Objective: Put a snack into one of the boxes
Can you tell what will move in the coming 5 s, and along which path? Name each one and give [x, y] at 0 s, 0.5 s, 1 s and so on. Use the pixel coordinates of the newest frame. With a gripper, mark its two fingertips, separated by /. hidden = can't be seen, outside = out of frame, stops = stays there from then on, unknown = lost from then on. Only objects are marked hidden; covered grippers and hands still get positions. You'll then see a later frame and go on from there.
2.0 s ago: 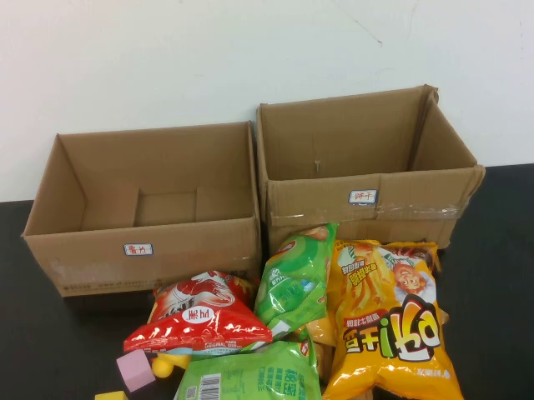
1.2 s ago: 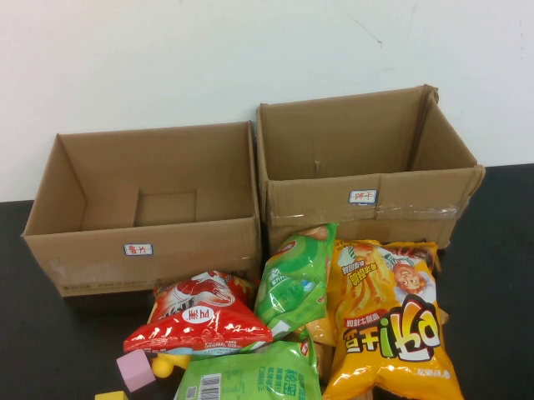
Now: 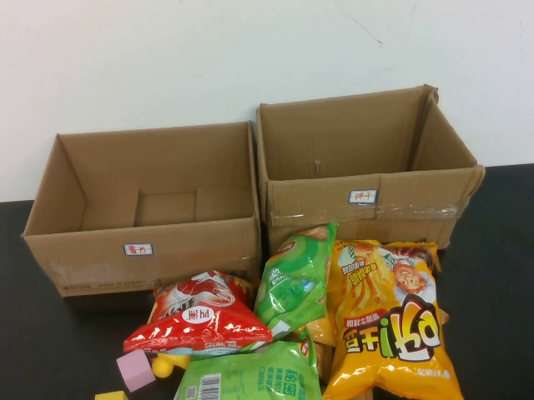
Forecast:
robot's left gripper: outside outside outside outside outside outside outside [37, 294]/[37, 294] [141, 310]/[178, 359] [165, 298]/[195, 352] [183, 306]/[191, 318]
robot's right gripper: outside outside outside outside outside outside outside outside [527, 347]/[527, 347] stops

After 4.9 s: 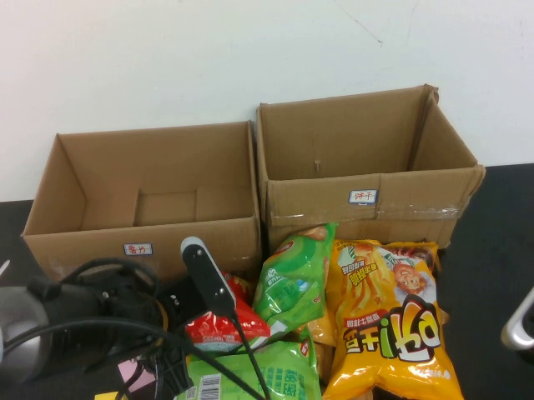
red and blue prawn cracker bag: [200, 315] [195, 302] [222, 177] [257, 125] [329, 131] [323, 135] [294, 172] [270, 194] [216, 178] [196, 150] [175, 121]
robot's left gripper: [180, 303]/[197, 328] [177, 298]/[179, 300] [184, 180]/[186, 180] [206, 125]/[207, 125] [277, 132]/[278, 132] [272, 132]/[273, 132] [246, 168]/[247, 168] [218, 187]/[220, 188] [162, 178]/[163, 178] [88, 92]/[89, 93] [132, 112]/[133, 113]
robot's right gripper: [526, 349]/[527, 349] [526, 349]/[526, 349] [525, 349]/[525, 349] [524, 349]/[524, 349] [519, 349]/[519, 349] [519, 348]/[519, 348] [515, 343]/[515, 343] [515, 348]/[515, 348] [515, 351]/[515, 351] stops

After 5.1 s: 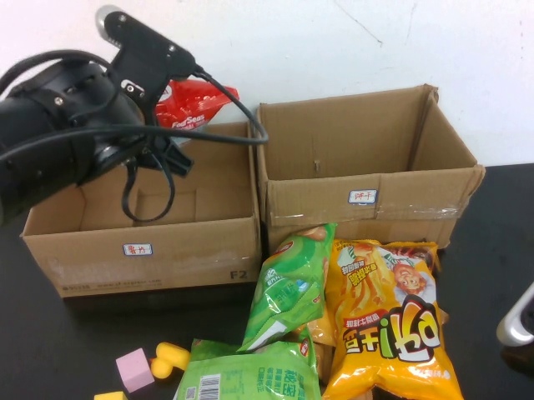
red and blue prawn cracker bag: [171, 115] [174, 161] [176, 207] stops
green chip bag: [291, 285] [291, 285] [291, 285] [291, 285] [291, 285] [291, 285] [291, 285] [284, 283] [273, 278] [269, 277] [269, 277]
light green chip bag with barcode: [249, 380] [249, 380] [249, 380] [249, 380] [249, 380] [249, 380] [249, 380] [238, 371] [219, 356] [212, 350] [212, 350]
yellow rubber duck: [170, 359] [170, 359] [170, 359] [170, 359] [170, 359] [170, 359] [170, 359] [155, 349] [131, 331] [121, 324] [121, 324]
pink cube: [135, 370] [135, 370] [135, 370] [135, 370] [135, 370] [135, 370] [135, 370] [128, 367] [116, 363] hidden hidden
robot's left gripper: [137, 111]/[138, 112] [112, 129]/[113, 129] [107, 141]/[153, 144] [134, 137]/[140, 138] [71, 32]/[71, 32] outside outside outside outside [7, 328]/[7, 328] [89, 363]/[90, 363]
robot's right gripper: [513, 355]/[513, 355] [512, 359]/[512, 359] [512, 361]/[512, 361] [512, 361]/[512, 361] [490, 372]/[490, 372] outside outside outside [262, 307]/[262, 307] [349, 296]/[349, 296] [356, 355]/[356, 355]

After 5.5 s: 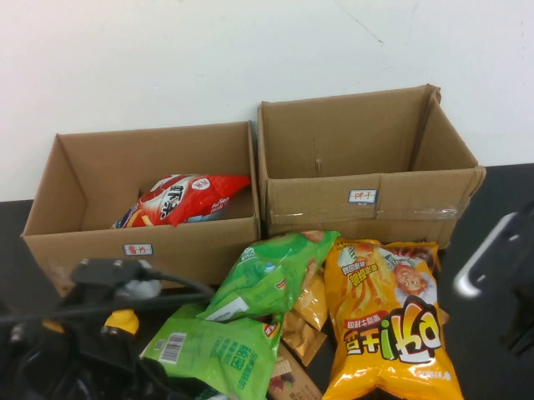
robot's left gripper: [187, 387]/[187, 387] outside outside outside outside outside outside outside outside [316, 246]/[335, 253] [286, 108]/[303, 109]
robot's right gripper: [521, 279]/[521, 279] [460, 301]/[460, 301] outside outside [531, 302]/[531, 302] [527, 301]/[527, 301] [526, 301]/[526, 301] [525, 300]/[525, 300] stops

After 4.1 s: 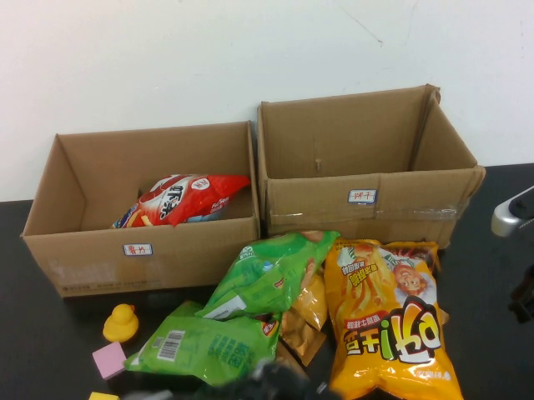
large yellow chip bag: [389, 322] [389, 322] [389, 322] [389, 322] [389, 322] [389, 322] [389, 322] [398, 327] [407, 333] [449, 306] [397, 187]
small yellow snack packet: hidden hidden [295, 124] [311, 126] hidden hidden hidden hidden hidden hidden hidden
robot's left gripper: outside [305, 191]/[324, 196] [291, 106]/[308, 106] [302, 100]/[345, 99] [284, 65]/[286, 65] [192, 142]/[192, 142] [123, 270]/[123, 270] [130, 254]/[130, 254] [137, 227]/[138, 227] [116, 166]/[116, 166] [60, 147]/[60, 147]
robot's right gripper: [524, 299]/[524, 299] [523, 299]/[523, 299] [522, 297]/[522, 297] [521, 296]/[521, 296] [508, 307]/[508, 307] [477, 309]/[477, 309] [416, 292]/[454, 283] [379, 310]/[411, 316] [388, 320]/[403, 326] [441, 290]/[459, 290] [428, 146]/[441, 152]

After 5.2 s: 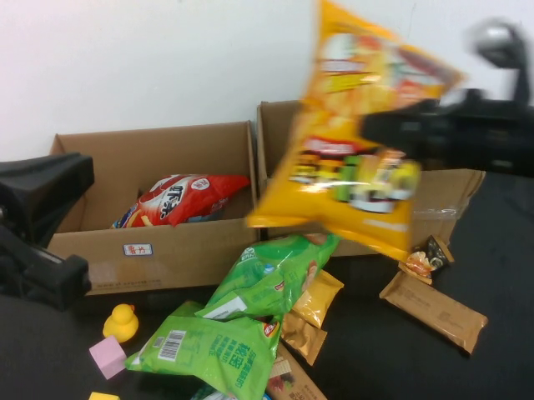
large yellow chip bag: [357, 137] [263, 144] [169, 151] [150, 152] stops
robot's left gripper: [49, 145]/[49, 145] [49, 149]/[49, 149] [46, 173]/[46, 173] outside outside outside outside outside outside outside outside
robot's right gripper: [364, 131]/[379, 133] [195, 92]/[213, 90] [182, 84]/[214, 82] [271, 60]/[272, 60] outside outside outside outside outside outside outside

